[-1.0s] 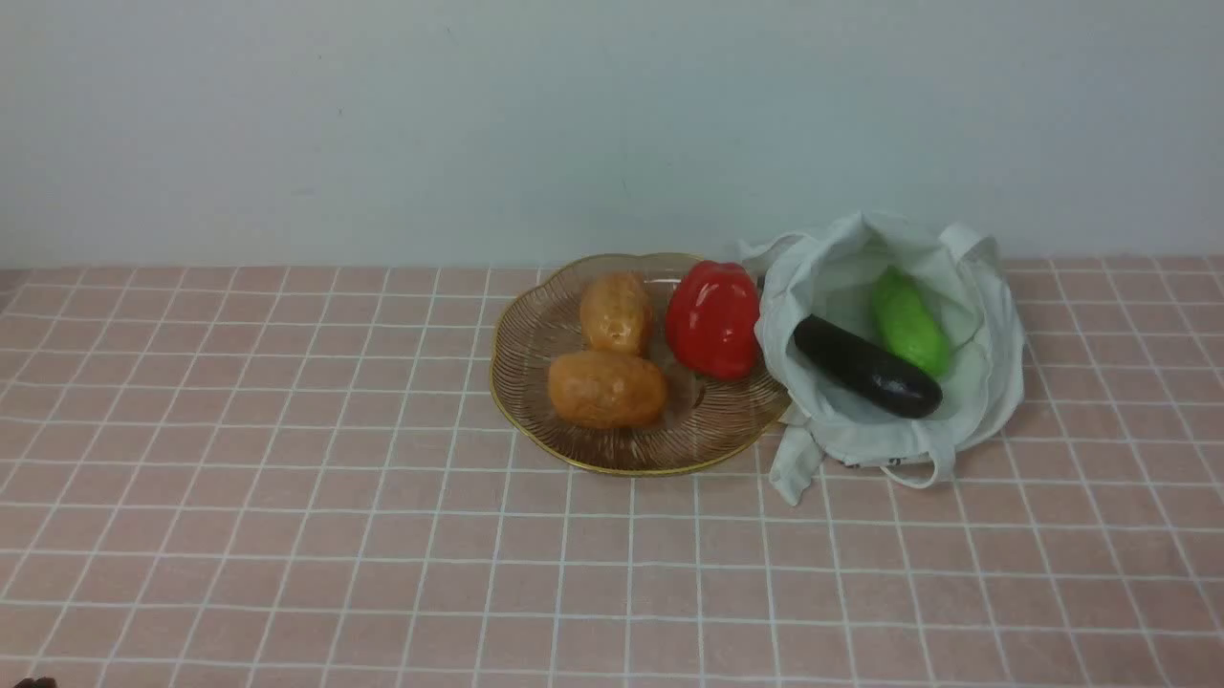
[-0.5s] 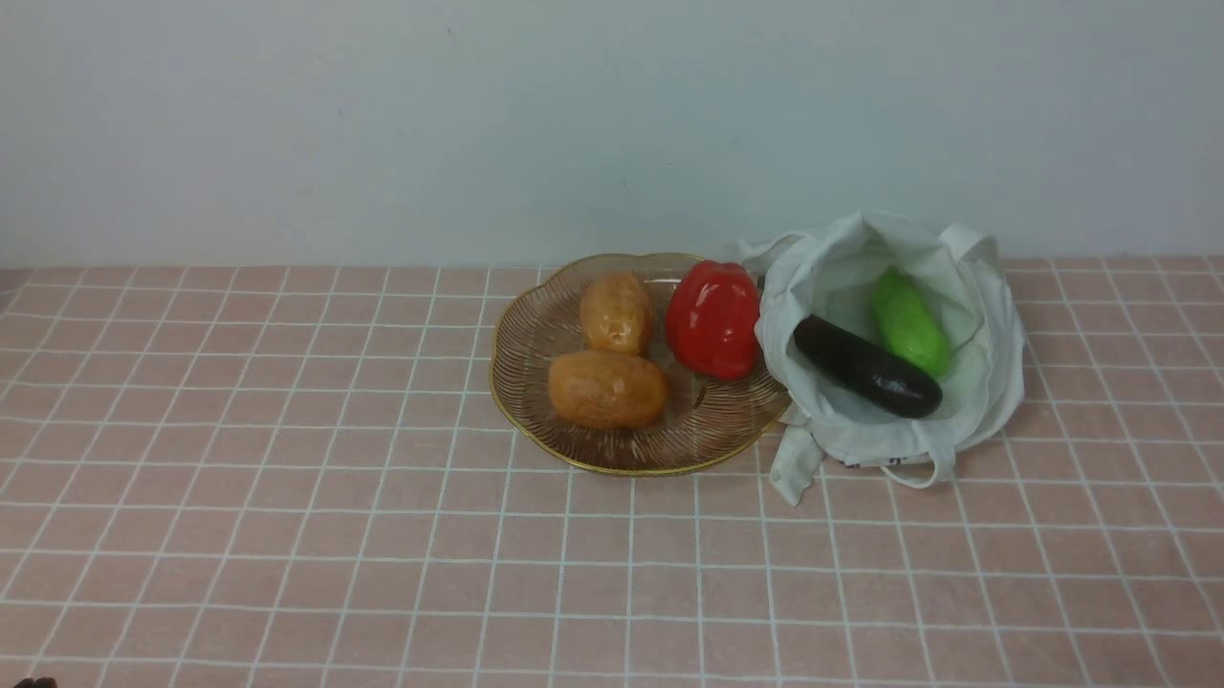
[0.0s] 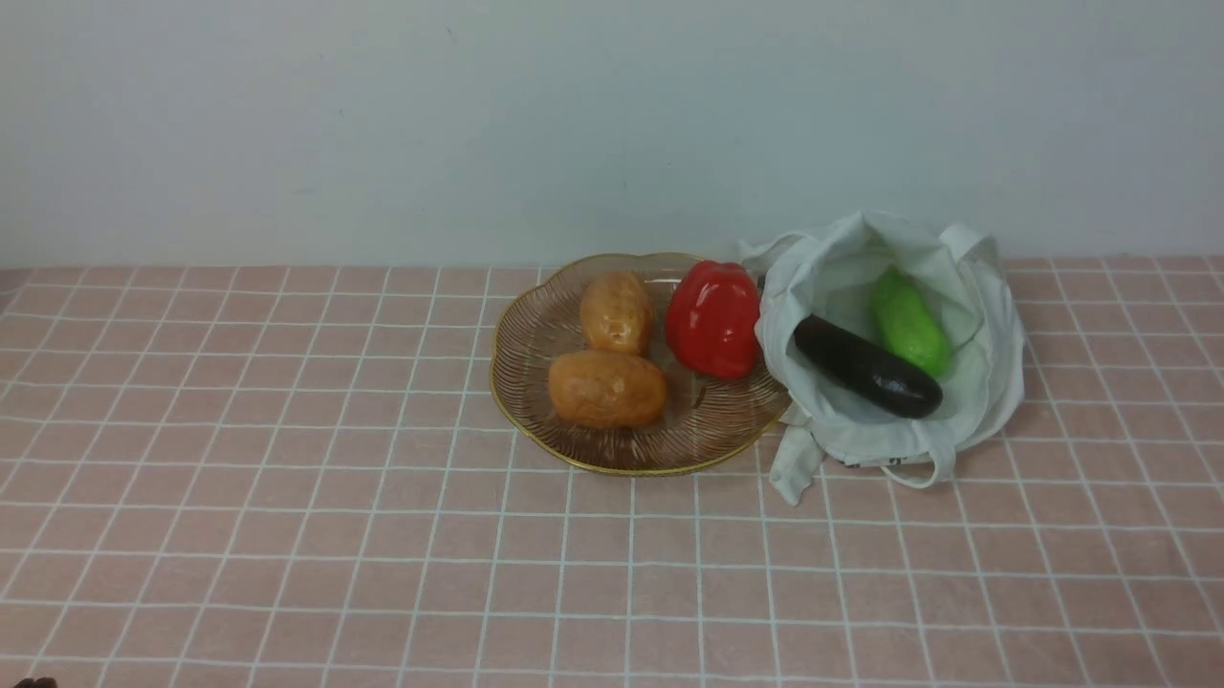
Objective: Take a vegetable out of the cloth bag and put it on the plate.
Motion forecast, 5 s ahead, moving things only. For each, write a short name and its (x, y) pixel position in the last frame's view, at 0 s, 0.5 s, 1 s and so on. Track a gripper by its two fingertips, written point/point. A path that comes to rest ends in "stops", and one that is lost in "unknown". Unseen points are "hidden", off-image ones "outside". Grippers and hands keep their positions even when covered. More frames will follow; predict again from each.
dark purple eggplant: (861, 363) (861, 363) (861, 363) (861, 363) (861, 363) (861, 363) (862, 361) (887, 354) (883, 290) (771, 241) (690, 329)
robot's right gripper: outside outside outside outside (1009, 399)/(1009, 399) (869, 337)/(893, 331) (866, 386)/(913, 363) (861, 404)/(898, 386) (1007, 386)/(1057, 372) (691, 323)/(732, 310) (686, 381)/(728, 378)

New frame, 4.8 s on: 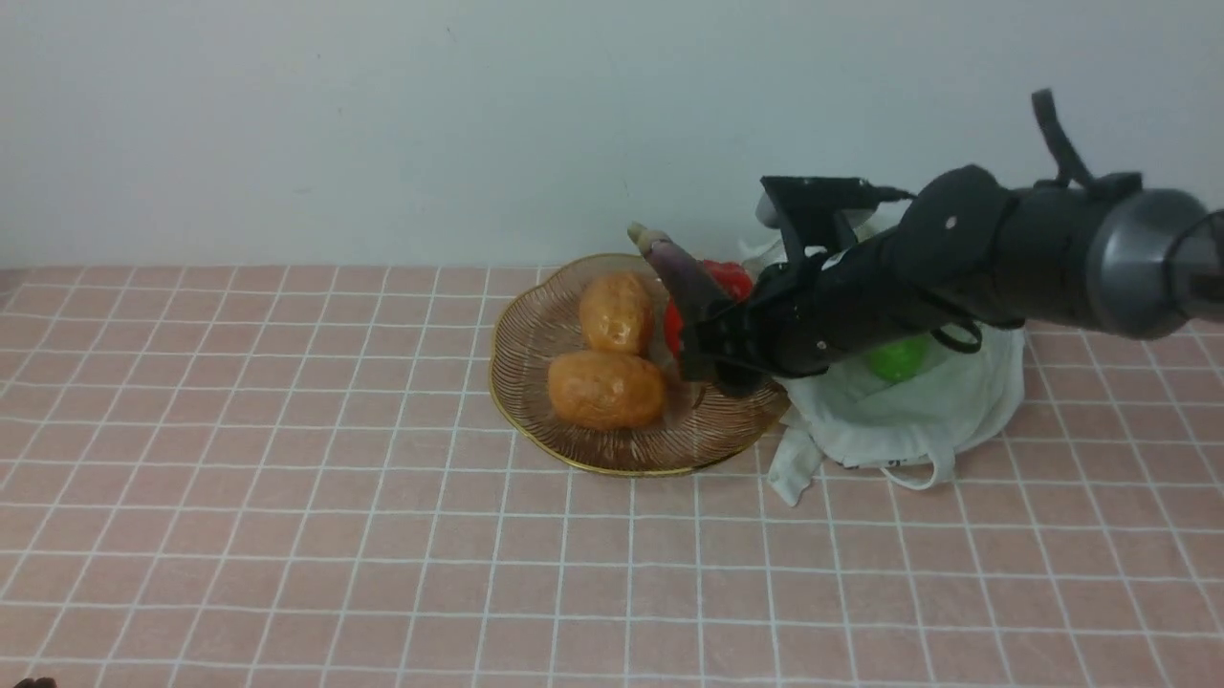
dark purple eggplant: (700, 310) (675, 359) (669, 370) stops
large brown potato: (608, 390) (591, 390) stops
robot's right gripper: (689, 364)/(731, 358) (671, 393)/(739, 387) (749, 257)/(813, 231) outside outside outside outside outside stops

